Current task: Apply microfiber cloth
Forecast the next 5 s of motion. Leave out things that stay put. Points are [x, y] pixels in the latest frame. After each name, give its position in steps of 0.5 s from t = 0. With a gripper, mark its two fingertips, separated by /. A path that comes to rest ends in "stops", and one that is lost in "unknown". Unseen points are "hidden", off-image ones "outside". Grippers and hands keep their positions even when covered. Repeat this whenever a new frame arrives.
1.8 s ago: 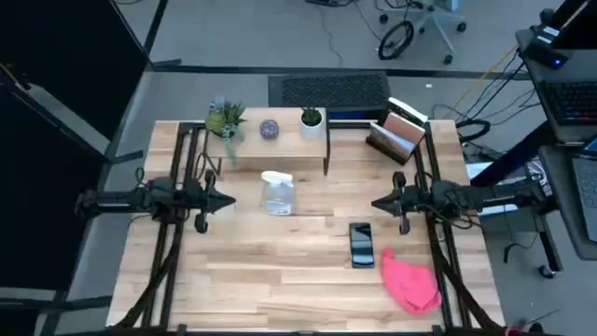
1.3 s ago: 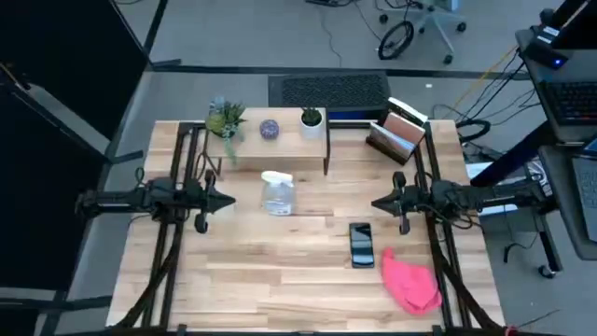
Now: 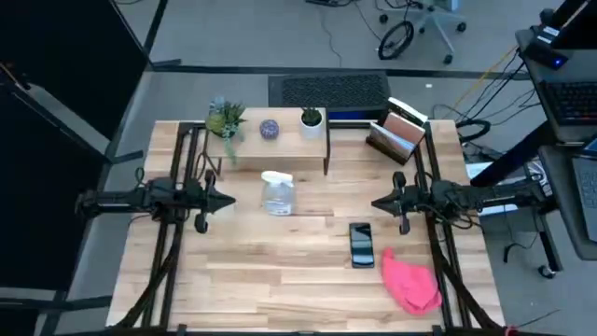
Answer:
left gripper: [236, 201]/[236, 199] [236, 201]/[236, 199] [236, 201]/[236, 199] [236, 198]/[236, 197] [236, 195]/[236, 193] [241, 200]/[241, 198] [260, 219]/[260, 217] [292, 237]/[292, 235] [324, 246]/[324, 244] [343, 247]/[343, 245] [351, 246]/[351, 245]
right gripper: [371, 203]/[371, 204] [371, 202]/[371, 204] [371, 202]/[371, 204] [371, 204]/[371, 206] [371, 207]/[371, 211] [372, 227]/[377, 233] [367, 234]/[374, 243] [362, 237]/[372, 244] [360, 240]/[372, 245] stops

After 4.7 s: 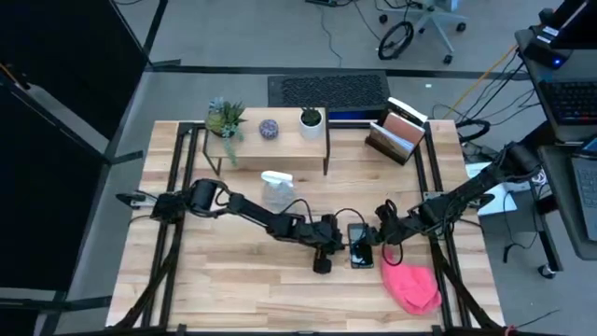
black smartphone: [360, 245] [361, 246] [362, 244] [361, 241] [354, 235] [341, 226] [323, 228] [311, 212] [329, 211] [327, 200] [326, 207]
clear spray bottle: [278, 194] [278, 194] [278, 194] [278, 194] [278, 194] [278, 194] [279, 194] [286, 193] [293, 194] [298, 198] [304, 214]
left gripper: [348, 246]/[348, 245] [353, 246]/[353, 245] [354, 246]/[354, 244] [352, 243]/[352, 241] [328, 229]/[328, 227] [271, 204]/[271, 201] [255, 187]/[254, 184] [269, 188]/[268, 185] [266, 194]/[265, 191] [281, 197]/[280, 195] [295, 224]/[295, 221]
right gripper: [358, 241]/[371, 245] [358, 241]/[371, 245] [359, 241]/[370, 244] [359, 241]/[367, 242] [353, 236]/[360, 236] [341, 227]/[344, 232] [323, 229]/[325, 233] [311, 211]/[312, 215] [329, 209]/[329, 213] [325, 198]/[325, 202] [324, 205]/[324, 209]

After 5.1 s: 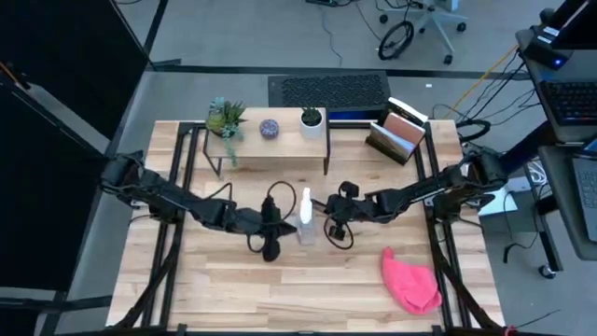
black smartphone: [326, 209] [334, 200] [339, 195] [340, 194] [340, 193] [341, 191] [343, 188] [343, 187] [343, 187] [340, 187] [331, 193]
left gripper: [298, 231]/[298, 228] [299, 229]/[299, 223] [300, 229]/[299, 218] [300, 229]/[299, 211] [300, 229]/[299, 205] [300, 228]/[299, 202] [300, 225]/[299, 199] [303, 222]/[302, 196] [308, 220]/[307, 192] [312, 216]/[311, 187] [311, 217]/[311, 188]
right gripper: [325, 207]/[324, 211] [335, 200]/[334, 203] [341, 195]/[340, 198] [341, 194]/[340, 197] [342, 193]/[341, 196] [343, 191]/[342, 195] [345, 187]/[344, 191] [345, 186]/[344, 190] [344, 186]/[343, 190] [342, 187]/[341, 190] [333, 193]/[332, 197]

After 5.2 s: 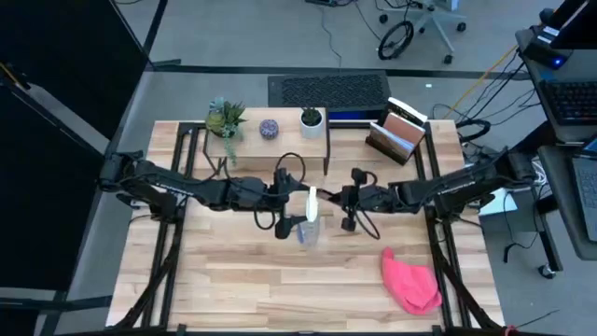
black smartphone: [327, 195] [344, 213] [342, 218] [338, 220] [339, 222] [335, 230] [332, 235] [331, 228] [332, 216] [332, 204] [322, 184]
right gripper: [329, 196]/[328, 200] [345, 212]/[345, 216] [343, 217]/[343, 221] [340, 219]/[340, 223] [341, 221]/[340, 225] [337, 229]/[336, 233] [333, 235]/[332, 239] [333, 228]/[332, 232] [334, 216]/[333, 220] [335, 204]/[333, 208] [324, 185]/[323, 189]

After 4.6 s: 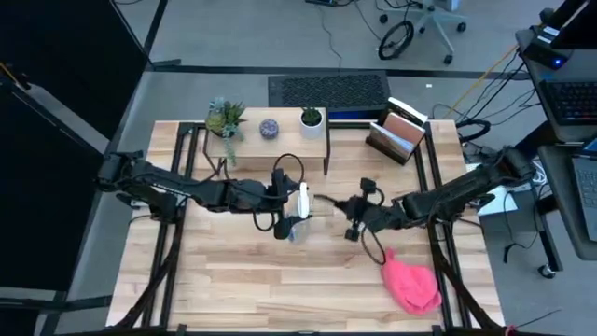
black smartphone: [332, 202] [320, 180] [307, 171] [301, 175] [303, 175] [308, 175] [322, 183] [339, 194] [342, 218] [333, 248] [330, 252]
clear spray bottle: [300, 216] [300, 217] [301, 217] [301, 217] [300, 218] [297, 219] [293, 215] [287, 210] stops
left gripper: [312, 217]/[308, 187] [312, 218]/[308, 188] [312, 218]/[308, 190] [311, 217]/[309, 192] [309, 217]/[307, 194] [306, 219]/[304, 192] [294, 220]/[292, 194] [281, 222]/[279, 196] [274, 231]/[272, 204] [275, 251]/[274, 220] [293, 262]/[291, 233]
right gripper: [335, 202]/[333, 205] [321, 181]/[320, 184] [309, 172]/[308, 176] [304, 176]/[303, 180] [306, 176]/[305, 180] [311, 176]/[310, 180] [324, 184]/[324, 188] [341, 193]/[340, 197] [344, 217]/[343, 221] [335, 247]/[335, 251] [329, 251]/[329, 255]

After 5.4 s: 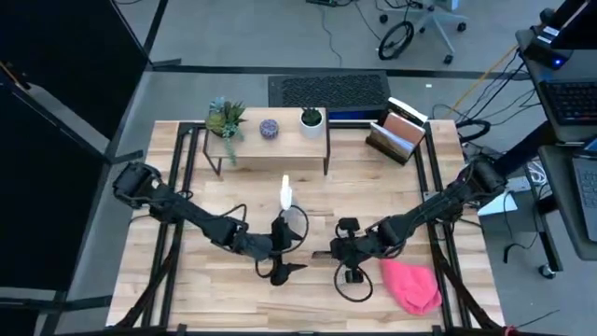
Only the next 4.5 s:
black smartphone: [330, 255] [356, 259] [382, 264] [378, 267] [366, 269] [354, 272] [335, 278] [324, 273] [318, 259] [312, 255]
pink microfiber cloth: [410, 283] [410, 284] [410, 284] [397, 282] [380, 279] [364, 275] [344, 278] [337, 279] stops
right gripper: [327, 253]/[327, 257] [354, 257]/[353, 261] [381, 261]/[379, 265] [377, 264]/[376, 268] [366, 267]/[365, 271] [354, 270]/[354, 273] [337, 276]/[337, 280] [325, 271]/[325, 274] [319, 257]/[319, 260] [313, 254]/[313, 258]

